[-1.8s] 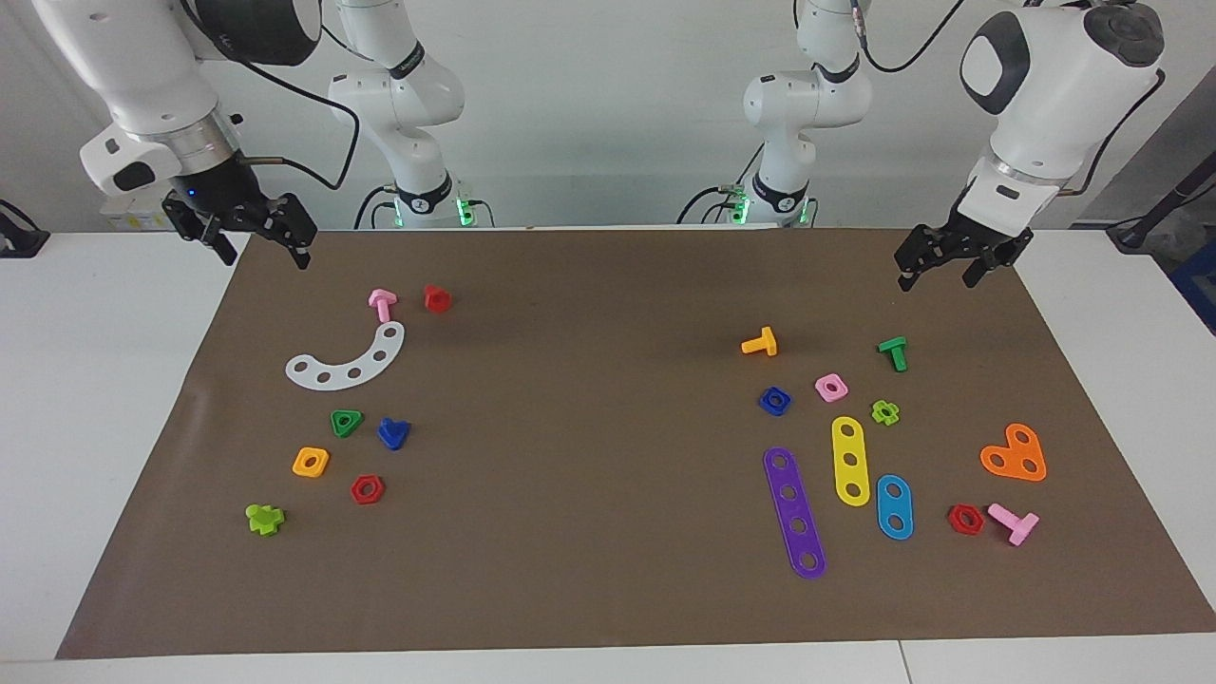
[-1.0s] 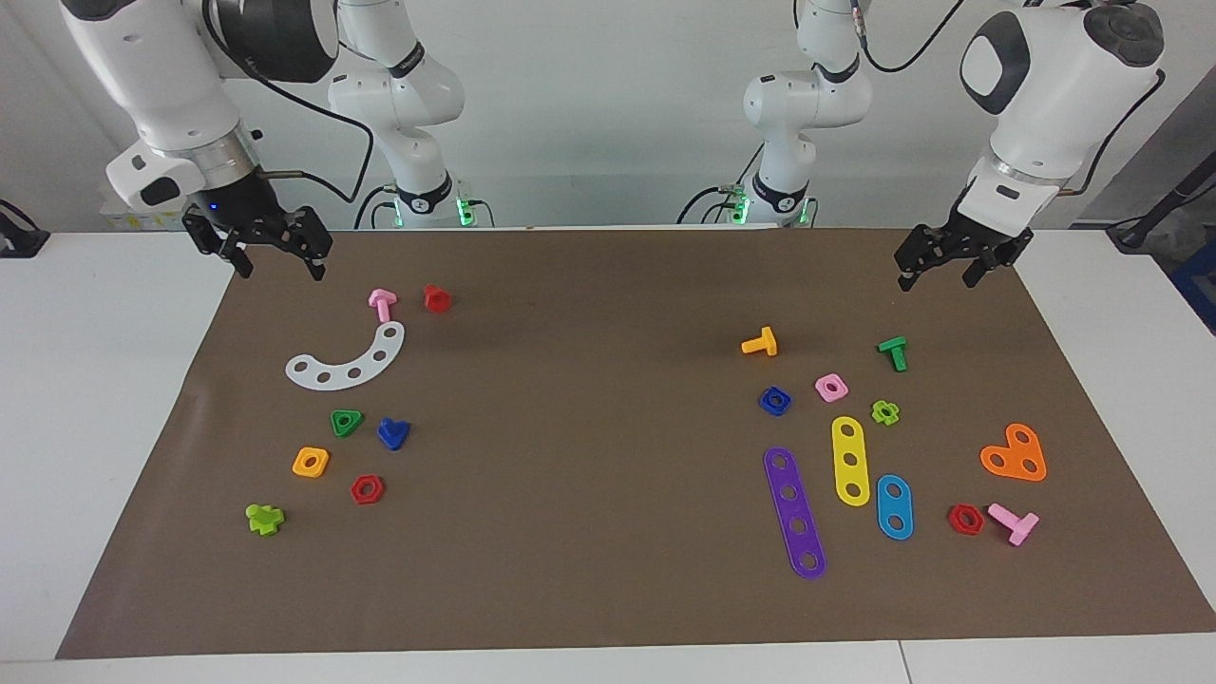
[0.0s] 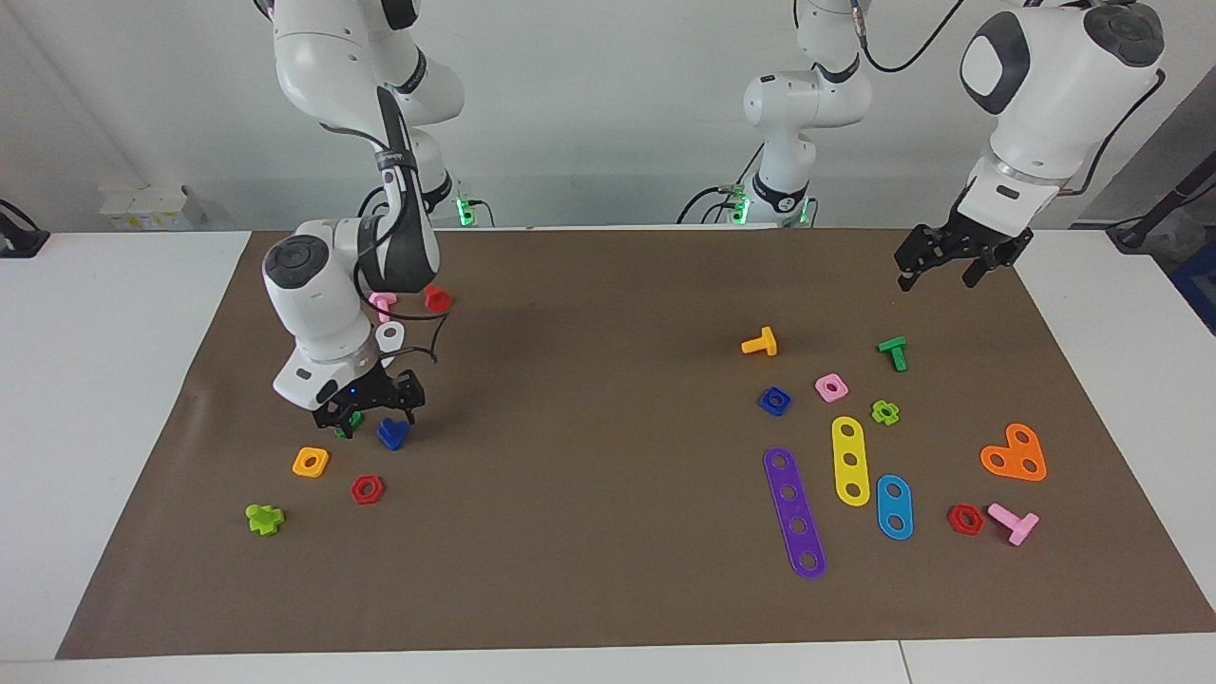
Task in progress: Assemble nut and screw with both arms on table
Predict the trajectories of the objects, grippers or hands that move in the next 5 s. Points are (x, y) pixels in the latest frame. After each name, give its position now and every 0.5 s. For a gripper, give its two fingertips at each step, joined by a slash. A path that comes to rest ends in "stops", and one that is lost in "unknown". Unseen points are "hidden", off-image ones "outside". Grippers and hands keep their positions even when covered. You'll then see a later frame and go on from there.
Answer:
blue screw with triangular head: (393, 433) (393, 433) (395, 434) (405, 435) (509, 418) (593, 407) (604, 418) stops
robot's left gripper: (909, 285)/(969, 280) (909, 285)/(969, 280) (909, 285)/(969, 280) (909, 285)/(969, 280) (909, 285)/(969, 280) (903, 285)/(964, 281) (899, 299)/(961, 296) (884, 297)/(946, 297) (857, 305)/(917, 308) (793, 378)/(847, 387) (760, 387)/(806, 409)
robot's right gripper: (353, 436)/(410, 423) (370, 438)/(408, 428) (380, 437)/(395, 433) (394, 436)/(406, 433) (530, 403)/(542, 402) (594, 413)/(605, 413) (600, 417)/(611, 417) (584, 416)/(623, 418) (473, 406)/(533, 413) (330, 359)/(395, 365) (245, 306)/(310, 309)

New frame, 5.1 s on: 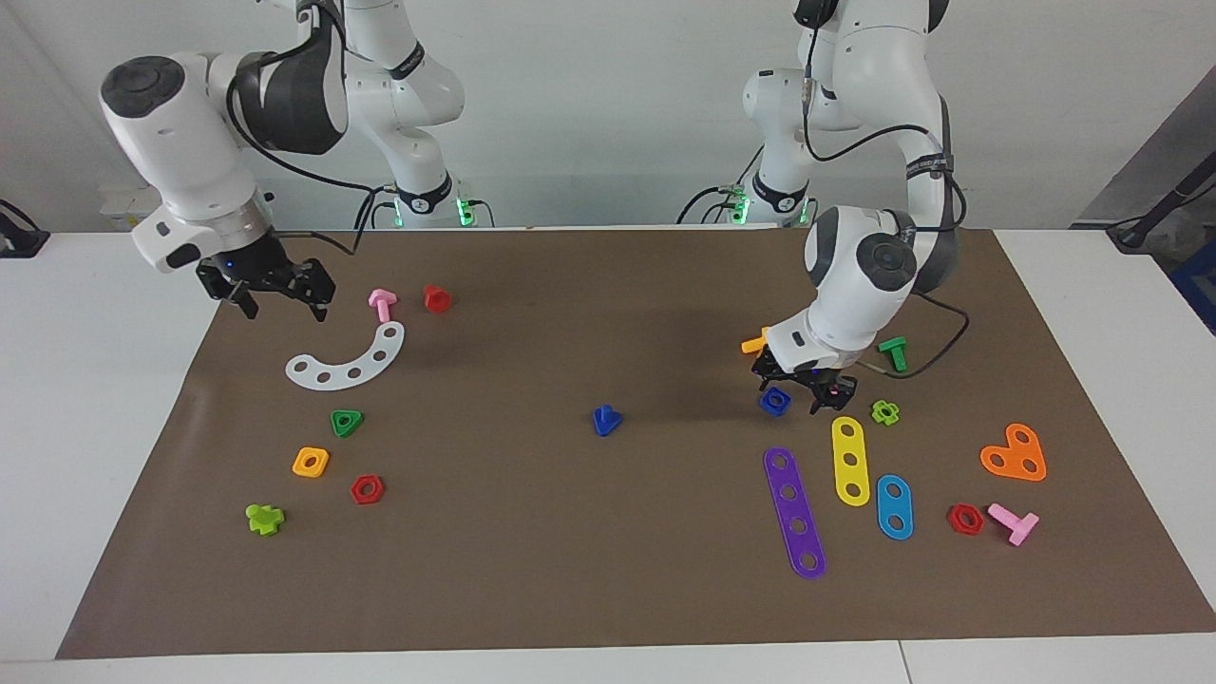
blue square nut: (773, 401) (773, 401) (773, 401) (773, 401) (769, 396) (765, 393) (765, 392) (771, 395) (727, 392) (664, 394) (624, 400)
robot's left gripper: (757, 386)/(801, 408) (756, 380)/(795, 407) (753, 378)/(791, 406) (751, 378)/(787, 406) (751, 378)/(783, 403) (755, 383)/(778, 400) (756, 384)/(777, 399) (761, 391)/(785, 399) (725, 391)/(751, 392) (644, 386)/(671, 385) (607, 397)/(633, 396)
robot's right gripper: (240, 300)/(305, 302) (217, 240)/(286, 242) (228, 249)/(297, 250) (227, 250)/(297, 248) (238, 251)/(309, 248) stops

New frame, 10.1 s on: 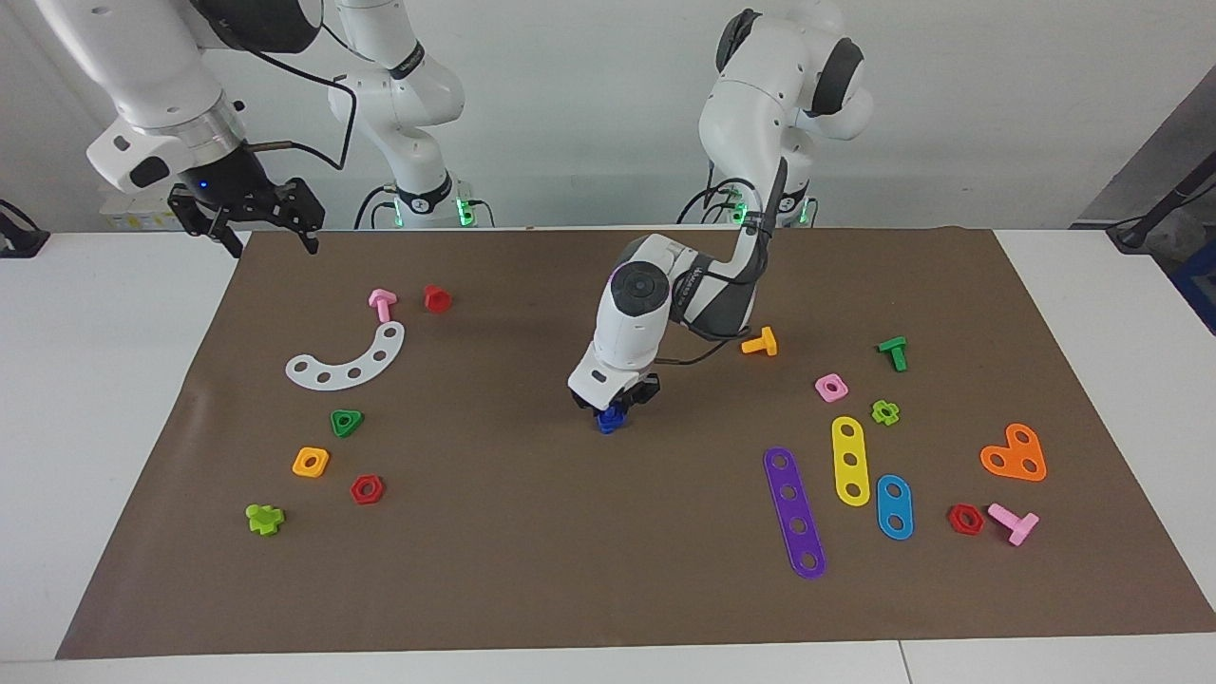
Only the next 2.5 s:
robot's left gripper: (595, 413)/(622, 410) (595, 415)/(647, 409) (737, 414)/(792, 406) (864, 350)/(921, 351) (881, 287)/(944, 287) (894, 275)/(958, 274)

